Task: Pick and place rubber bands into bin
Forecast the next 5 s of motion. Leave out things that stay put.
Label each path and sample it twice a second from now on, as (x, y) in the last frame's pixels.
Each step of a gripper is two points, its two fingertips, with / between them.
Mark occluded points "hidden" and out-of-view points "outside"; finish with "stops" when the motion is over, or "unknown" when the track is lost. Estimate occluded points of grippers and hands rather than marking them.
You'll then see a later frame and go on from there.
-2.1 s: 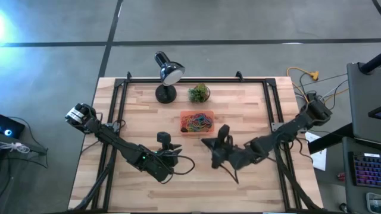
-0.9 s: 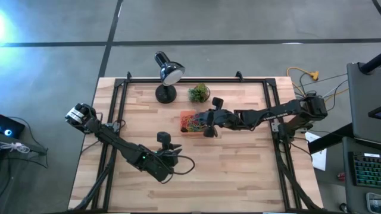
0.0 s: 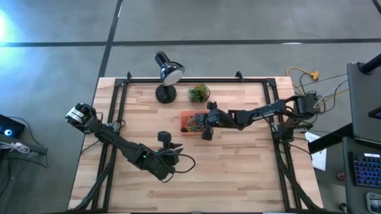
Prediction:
robot's left gripper: (182, 144)/(183, 147) (182, 144)/(183, 147) (192, 143)/(193, 146) (196, 126)/(197, 129) (165, 118)/(165, 122) (152, 122)/(152, 126) (149, 122)/(149, 126) (149, 128)/(149, 131) (151, 130)/(151, 133) stops
robot's right gripper: (197, 121)/(197, 121) (196, 123)/(196, 120) (203, 121)/(204, 117) (221, 124)/(221, 121) (236, 122)/(236, 118) (240, 125)/(240, 122) (245, 129)/(245, 126) (243, 131)/(243, 128) (240, 131)/(240, 128) (238, 133)/(238, 130) (237, 135)/(236, 132)

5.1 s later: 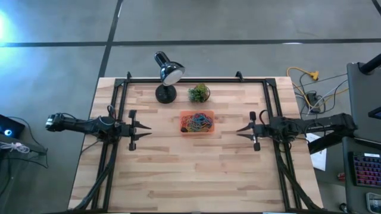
robot's right gripper: (237, 135)/(236, 132) (239, 125)/(239, 123) (244, 122)/(245, 120) (242, 125)/(242, 122) stops

